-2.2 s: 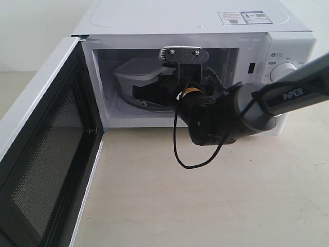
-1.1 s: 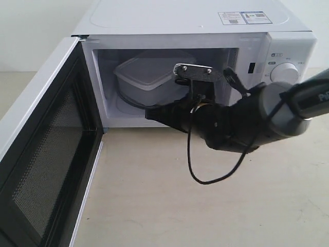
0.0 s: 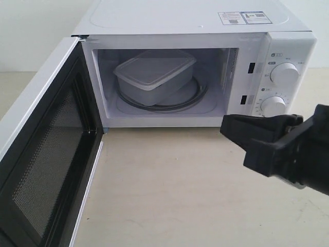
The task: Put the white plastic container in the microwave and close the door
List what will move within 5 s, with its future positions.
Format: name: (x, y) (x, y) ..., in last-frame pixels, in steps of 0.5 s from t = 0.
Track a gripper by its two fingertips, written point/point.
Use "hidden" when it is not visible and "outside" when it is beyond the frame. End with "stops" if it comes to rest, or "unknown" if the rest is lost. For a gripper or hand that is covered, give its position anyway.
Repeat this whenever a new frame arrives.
white microwave door: (46, 156) (46, 156) (46, 156) (46, 156) (46, 156) (46, 156) (47, 157) (68, 158) (119, 156) (163, 139) (169, 120)
robot's left gripper: outside outside outside outside outside outside outside (32, 178)/(34, 179) (117, 180)/(118, 181) (161, 97)/(163, 97) (142, 66)/(144, 67)
robot's right gripper: (223, 124)/(223, 124) (221, 137)/(221, 137) (220, 139)/(220, 139) (220, 141)/(220, 141) (218, 169)/(218, 169) (225, 125)/(225, 125) (232, 45)/(232, 45) (239, 11)/(239, 11) outside (313, 34)/(313, 34) (307, 89)/(307, 89)

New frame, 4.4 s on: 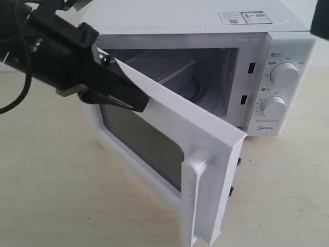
white microwave door: (161, 143) (167, 124) (172, 108) (172, 107) (172, 104) (172, 101) (172, 98) (171, 96) (171, 94) (171, 92) (170, 90)
robot's left gripper: (156, 105)/(157, 106) (151, 75)/(152, 76) (95, 53)/(96, 54) (55, 78)/(56, 80) (60, 99)/(61, 100) (61, 98)/(62, 99) stops
robot's right gripper: (310, 21)/(310, 21) (323, 75)/(323, 75) (283, 111)/(283, 111) (251, 88)/(251, 88) (254, 77)/(254, 77) (259, 73)/(259, 73) (269, 74)/(269, 74) (263, 78)/(263, 78) (259, 57)/(259, 57) (222, 72)/(222, 72) (227, 73)/(227, 73)

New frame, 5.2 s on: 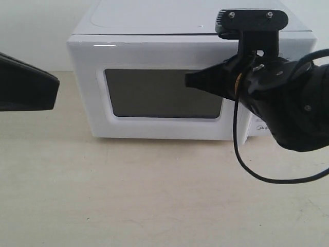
robot's left gripper: (63, 97)/(63, 99) (63, 97)/(63, 99) (63, 97)/(64, 99) (41, 89)/(42, 91) outside outside outside outside outside outside outside
robot's right gripper: (226, 70)/(226, 70) (228, 64)/(228, 64) (228, 58)/(228, 58) (255, 52)/(255, 52) outside outside stops

